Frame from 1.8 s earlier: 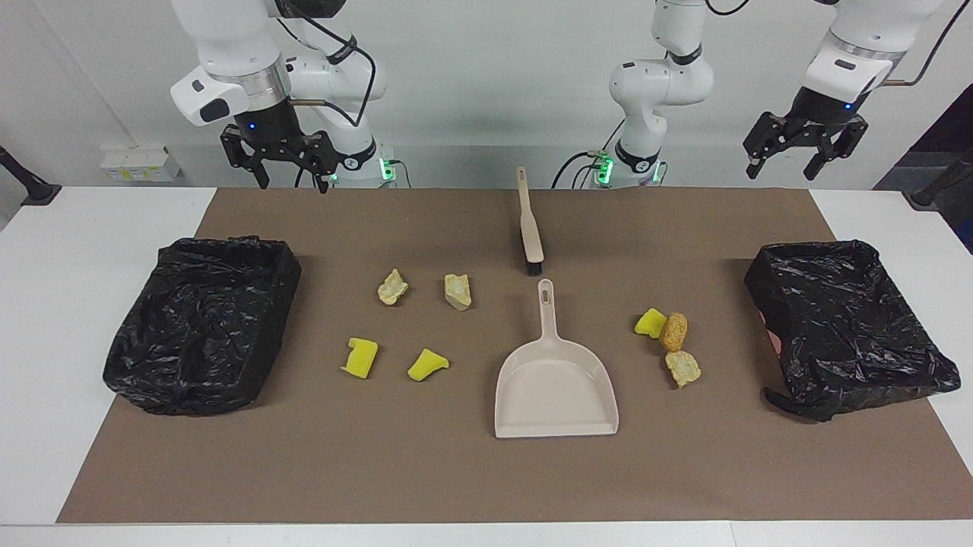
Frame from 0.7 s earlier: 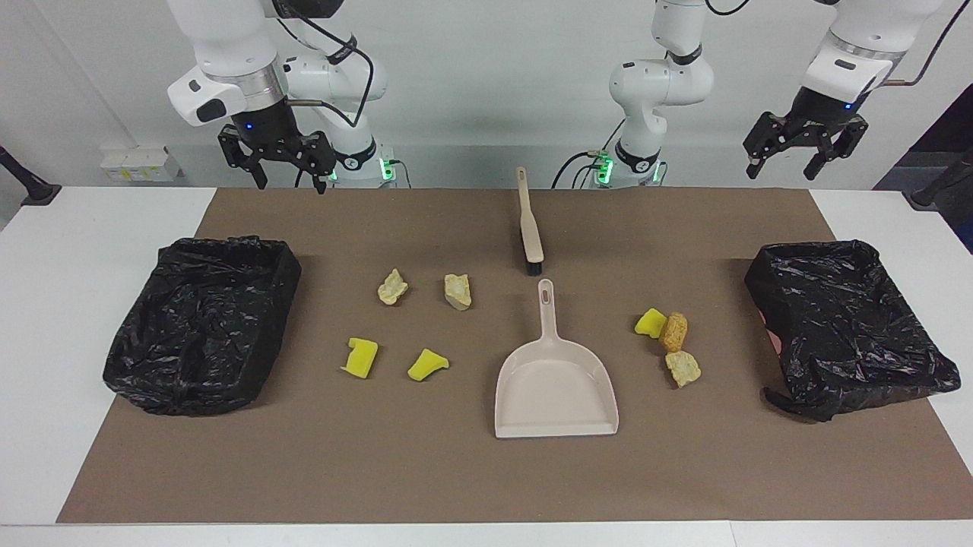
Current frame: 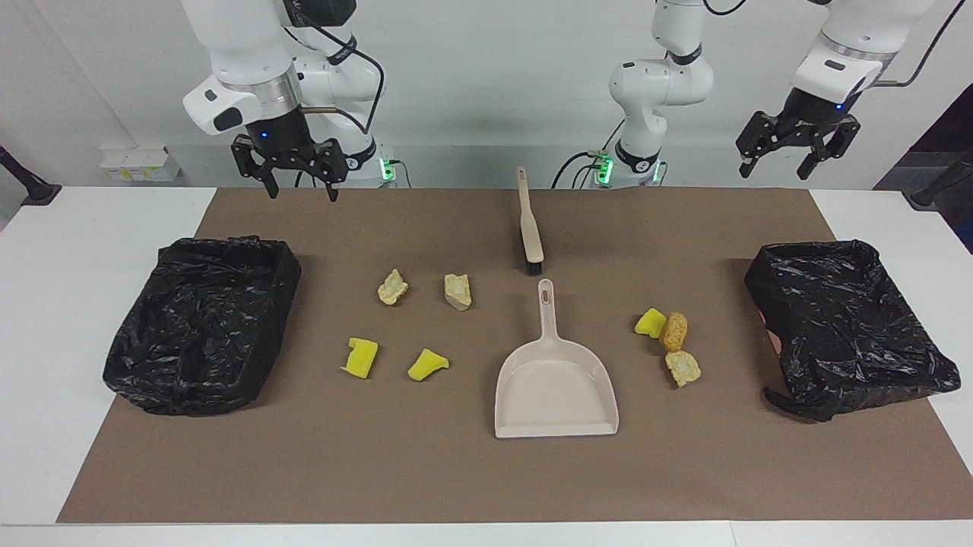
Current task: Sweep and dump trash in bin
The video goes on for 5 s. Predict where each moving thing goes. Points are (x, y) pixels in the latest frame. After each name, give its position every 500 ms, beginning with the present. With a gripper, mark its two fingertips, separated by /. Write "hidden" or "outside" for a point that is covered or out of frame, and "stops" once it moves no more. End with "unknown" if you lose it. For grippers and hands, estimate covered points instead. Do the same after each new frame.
beige hand brush: (529, 228) (529, 228) (529, 228) (529, 228) hidden (525, 228) (530, 228) hidden (649, 226) (676, 234) (693, 256)
robot's left gripper: (747, 174)/(800, 175) (677, 168)/(726, 173) (588, 175)/(631, 179) (522, 187)/(559, 192) (504, 196)/(539, 200) (517, 201)/(528, 202) (528, 199)/(537, 199) (546, 191)/(556, 191) (591, 183)/(602, 182) (674, 208)/(685, 205) (679, 238)/(689, 235)
robot's right gripper: (276, 195)/(331, 198) (337, 228)/(391, 227) (421, 267)/(473, 266) (478, 290)/(526, 289) (516, 304)/(558, 304) (524, 316)/(562, 316) (536, 323)/(553, 323) (529, 331)/(543, 330) (521, 328)/(534, 322) (504, 334)/(513, 324) (488, 345)/(491, 332)

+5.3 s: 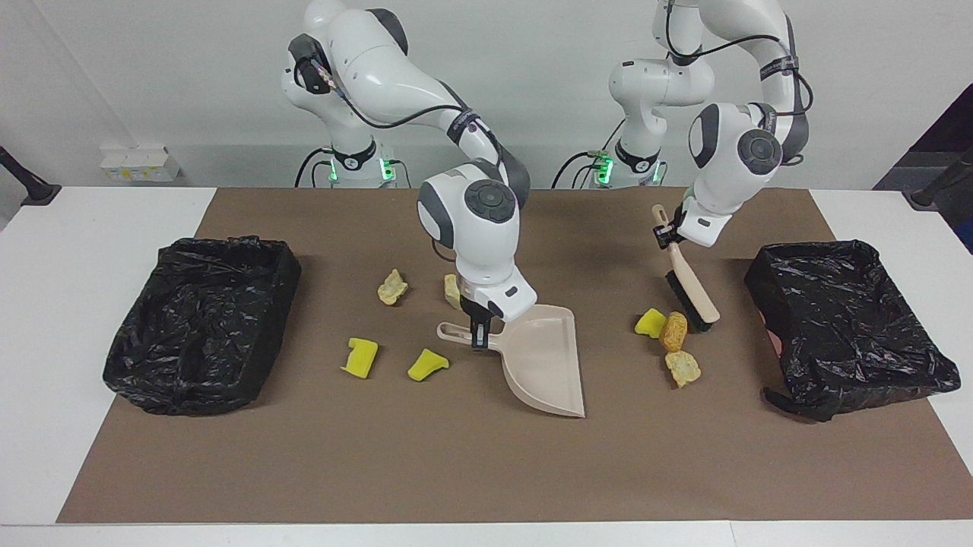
beige dustpan: (535, 356) (534, 347) (540, 343) (541, 342) (541, 342) (541, 342) (541, 342) (539, 342) (536, 342) (510, 340) (414, 329)
beige hand brush: (689, 275) (667, 285) (596, 293) (590, 286) (663, 322) (714, 351) (660, 337) (592, 298) (619, 257) (591, 239) (563, 240)
yellow and green sponge piece: (651, 322) (645, 322) (555, 323) (537, 322) (537, 322) (537, 322) (534, 323) (529, 324) (526, 323) (501, 320) (410, 307)
golden brown bread roll: (675, 331) (660, 336) (629, 366) (626, 366) (626, 366) (626, 366) (596, 365) (546, 363) (543, 363) (517, 363) (419, 354)
pale bread chunk: (683, 366) (678, 369) (683, 366) (683, 366) (683, 366) (683, 366) (633, 356) (552, 339) (553, 336) (530, 334) (440, 322)
robot's left gripper: (656, 249)/(666, 246) (623, 264)/(633, 262) (563, 260)/(574, 260) (624, 255)/(636, 254) (707, 300)/(719, 298) (640, 305)/(652, 306) (582, 286)/(593, 287) (581, 258)/(593, 259) (604, 215)/(616, 214) (566, 197)/(577, 196) (548, 215)/(559, 214)
robot's right gripper: (477, 350)/(477, 337) (480, 344)/(479, 331) (483, 344)/(482, 331) (484, 343)/(483, 330) (484, 343)/(483, 330) (483, 342)/(482, 329) (483, 341)/(482, 328) (483, 341)/(482, 328) (481, 341)/(481, 328) (438, 334)/(440, 320) (328, 320)/(333, 306)

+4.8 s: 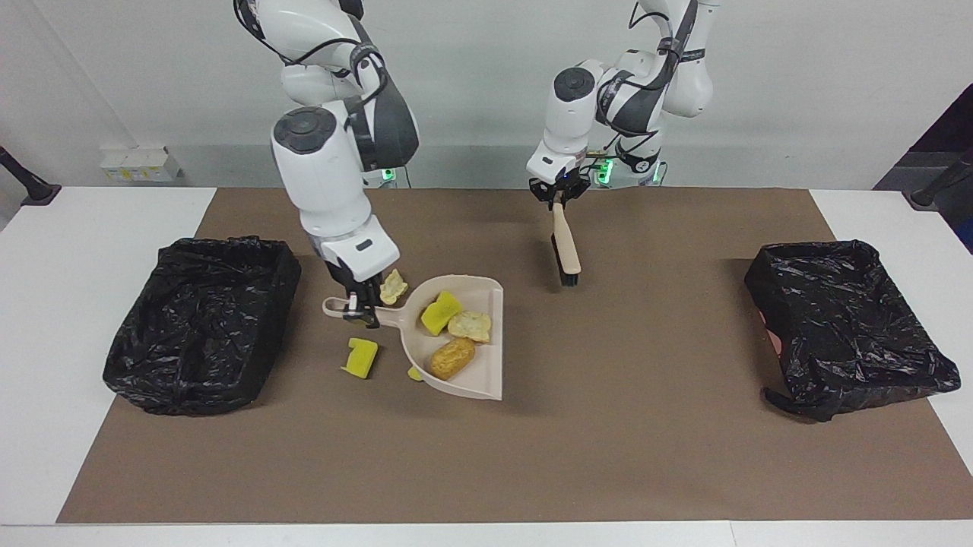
beige dustpan: (445, 333) (368, 324) (282, 312) (213, 303) (175, 303) (154, 300) (141, 297) (134, 295) (141, 297) (169, 304) (246, 324)
yellow and green sponge piece: (439, 311) (367, 301) (285, 288) (217, 280) (204, 285) (196, 287) (192, 289) (198, 299) (207, 304) (232, 313) hidden
golden brown bread roll: (452, 357) (371, 350) (280, 338) (205, 327) (210, 337) (226, 350) (225, 346) (226, 346) (227, 346) (227, 346) hidden
pale bread chunk: (470, 325) (395, 318) (310, 306) (239, 298) (227, 306) (227, 309) (226, 308) (223, 308) (222, 308) hidden hidden
robot's left gripper: (550, 209)/(560, 208) (548, 217)/(558, 216) (541, 219)/(567, 216) (581, 219)/(621, 214) (664, 227)/(706, 224) (719, 227)/(763, 225) (744, 203)/(791, 201) (752, 194)/(802, 192) stops
robot's right gripper: (378, 327)/(381, 313) (254, 307)/(262, 292) (137, 283)/(148, 269) (93, 279)/(104, 266) (89, 267)/(100, 255) (74, 260)/(84, 248) (66, 254)/(74, 239) (65, 252)/(72, 238) (90, 253)/(96, 239) (113, 258)/(123, 245) (175, 270)/(190, 260)

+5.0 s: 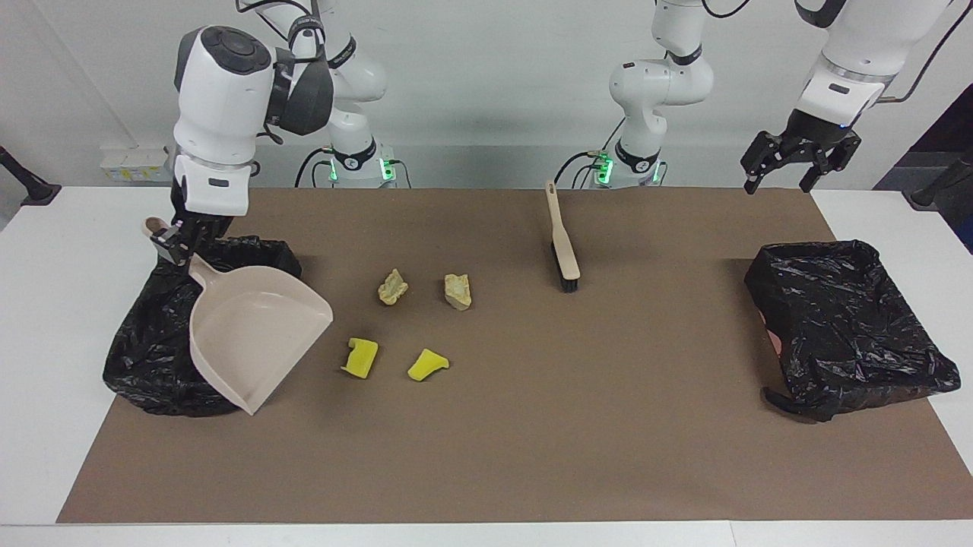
beige dustpan: (249, 325) (343, 340) (364, 348) (463, 388) (508, 390) (547, 386) (560, 379) stops
robot's right gripper: (179, 270)/(194, 261) (287, 275)/(304, 268) (379, 307)/(395, 302) (460, 320)/(476, 318) (513, 323)/(528, 321) (540, 324)/(555, 323) (546, 321)/(560, 321) (550, 319)/(564, 319) (552, 315)/(571, 315) (549, 280)/(583, 278) (542, 236)/(578, 233)

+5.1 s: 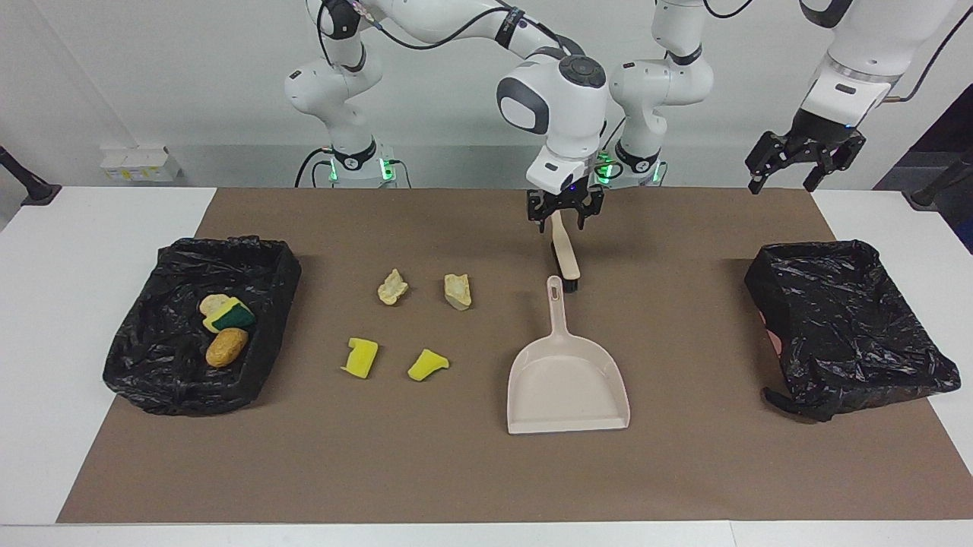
beige dustpan: (567, 377) (567, 377) (567, 377) (567, 377) (567, 377) (567, 377) (576, 377) (605, 375) (603, 363) (584, 324) (566, 297)
beige hand brush: (562, 242) (562, 242) (562, 242) (562, 242) hidden hidden (555, 237) (548, 233) (489, 233) (409, 244) (384, 257)
robot's left gripper: (756, 190)/(807, 187) (754, 199)/(805, 197) (654, 274)/(704, 274) (556, 298)/(601, 302) (532, 302)/(573, 304) (550, 300)/(564, 300) (575, 297)/(589, 299) (632, 290)/(647, 294) (647, 283)/(659, 292) (639, 259)/(648, 270) (629, 258)/(636, 268)
robot's right gripper: (542, 232)/(578, 229) (547, 219)/(578, 215) (535, 210)/(561, 206) (542, 207)/(565, 203) (545, 207)/(560, 204) (545, 208)/(558, 205) (546, 205)/(556, 204) (525, 193)/(535, 193) (456, 194)/(466, 198) (414, 210)/(423, 215) (404, 217)/(414, 221)

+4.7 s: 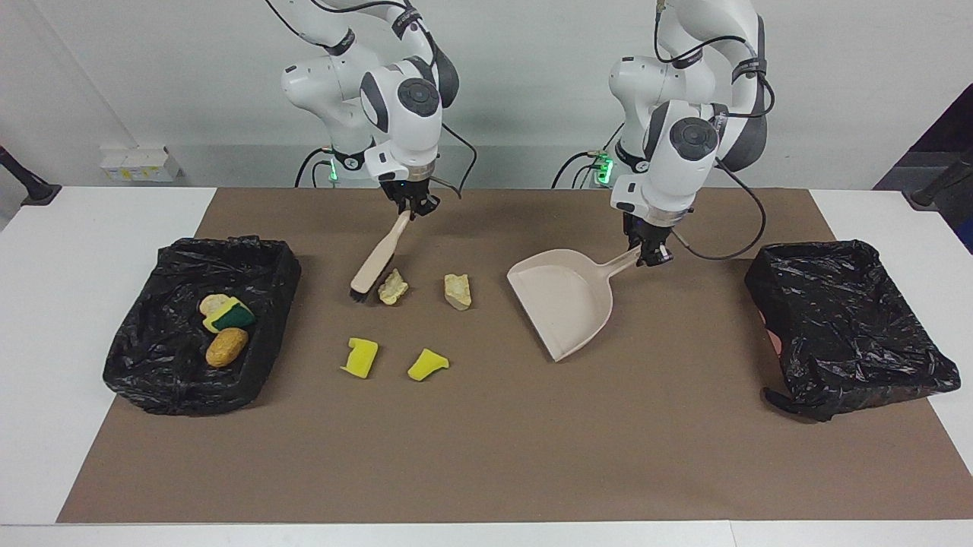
beige dustpan: (570, 296) (562, 298) (561, 298) (561, 298) (561, 298) (562, 306) (565, 311) stops
beige hand brush: (382, 254) (387, 260) (436, 257) (474, 254) (512, 250) (521, 254) (453, 302) (349, 345) (332, 345) (395, 336) (439, 328)
pale bread chunk: (392, 287) (392, 287) (440, 287) (481, 286) (523, 284) (548, 288) (550, 292) stops
bread chunk with crust: (458, 290) (458, 290) (465, 291) (504, 296) (543, 301) (557, 315) (560, 318) stops
yellow sponge block: (360, 357) (360, 357) (360, 357) (360, 357) (360, 357) (360, 357) (360, 357) (360, 357) (362, 357) (418, 354) (462, 348)
yellow sponge wedge: (427, 363) (427, 363) (427, 363) (427, 363) (427, 363) (427, 363) (427, 363) (427, 363) (428, 363) (439, 363) (484, 354)
robot's right gripper: (403, 214)/(413, 218) (412, 223)/(421, 227) (459, 215)/(469, 218) (504, 213)/(514, 215) (520, 204)/(531, 204) (515, 206)/(526, 205) (450, 250)/(462, 249) (345, 289)/(357, 290) (328, 290)/(340, 291) (383, 287)/(395, 287) (428, 283)/(439, 282)

